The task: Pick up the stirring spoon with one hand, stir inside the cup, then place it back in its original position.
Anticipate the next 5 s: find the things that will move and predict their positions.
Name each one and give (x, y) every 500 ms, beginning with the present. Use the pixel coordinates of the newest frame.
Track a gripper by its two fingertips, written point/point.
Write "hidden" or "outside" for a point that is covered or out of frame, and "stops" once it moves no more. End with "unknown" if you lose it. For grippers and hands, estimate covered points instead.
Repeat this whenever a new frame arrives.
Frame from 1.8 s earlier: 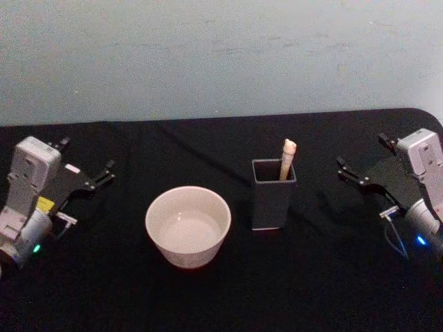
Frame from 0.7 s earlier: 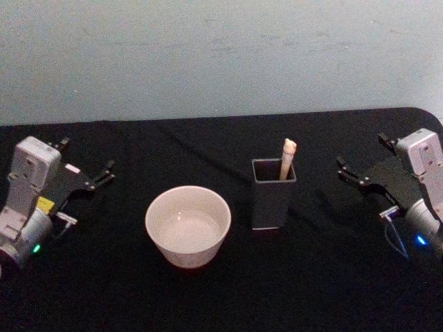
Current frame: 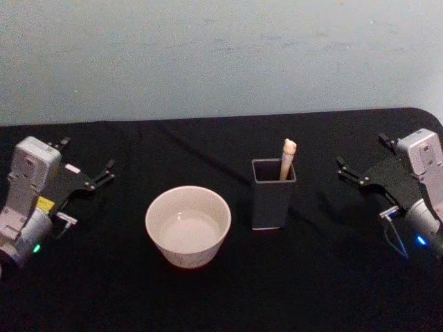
metal spoon with cream handle: (282, 178) (282, 178) (282, 178) (282, 178) (282, 178) (282, 178) (282, 178) (282, 178) (281, 176) (273, 154) (264, 127)
robot's right gripper: (342, 160)/(382, 138) (341, 160)/(380, 138) (322, 169)/(358, 147) (294, 171)/(326, 150) (273, 159)/(306, 138) (267, 160)/(299, 139) (269, 157)/(296, 140) (277, 153)/(289, 145) (277, 151)/(284, 146) (282, 118)/(289, 113) (285, 79)/(293, 74)

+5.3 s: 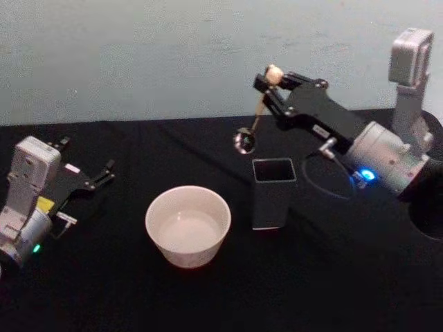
metal spoon with cream handle: (259, 111) (221, 148) (196, 176) (191, 190) (205, 195) (197, 204) (186, 207) (197, 193) (202, 204) (191, 213) (191, 200)
robot's right gripper: (260, 80)/(267, 74) (209, 118)/(215, 111) (187, 158)/(193, 150) (181, 170)/(187, 163) (195, 171)/(201, 163) (198, 192)/(203, 183) (175, 183)/(181, 175) (187, 169)/(193, 161) (201, 180)/(206, 172) (180, 196)/(186, 187) (184, 175)/(190, 167)

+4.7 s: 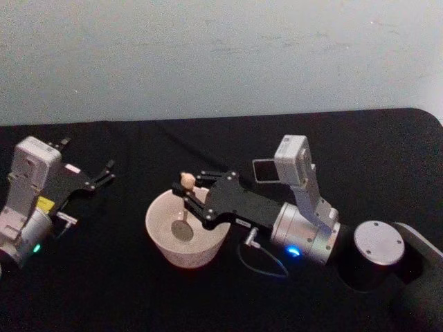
metal spoon with cream handle: (185, 208) (195, 195) (210, 201) (198, 202) (186, 204) (191, 200) (197, 198) (194, 208) (191, 212) (195, 192) (198, 192)
robot's right gripper: (177, 186)/(183, 178) (188, 172)/(194, 164) (202, 178)/(208, 170) (198, 199)/(203, 191) (176, 186)/(182, 178) (186, 172)/(192, 164) (194, 173)/(200, 166) (203, 189)/(209, 181) (181, 191)/(187, 183) (187, 170)/(193, 163) (191, 169)/(198, 161)

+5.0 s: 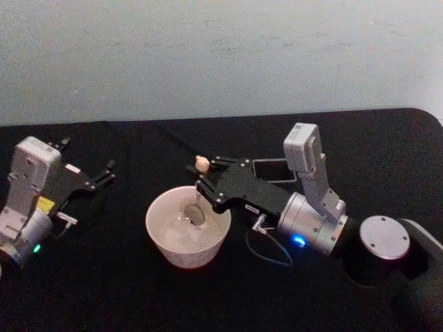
metal spoon with cream handle: (198, 192) (209, 160) (253, 122) (270, 124) (279, 136) (282, 152) (277, 168) (274, 179) (276, 182) (278, 182) (280, 181)
robot's right gripper: (191, 169)/(198, 161) (205, 138)/(211, 131) (253, 90)/(260, 83) (297, 91)/(304, 84) (294, 111)/(300, 103) (283, 126)/(289, 119) (272, 148)/(278, 141) (270, 158)/(275, 151) (274, 161)/(279, 155) (273, 161)/(280, 154) (266, 167)/(284, 148)

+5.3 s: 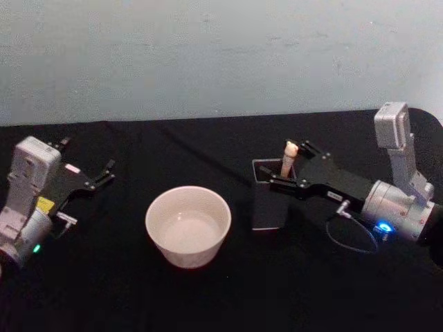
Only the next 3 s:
robot's right gripper: (263, 171)/(288, 145) (281, 121)/(313, 97) (320, 121)/(361, 106) (310, 151)/(347, 135) stops

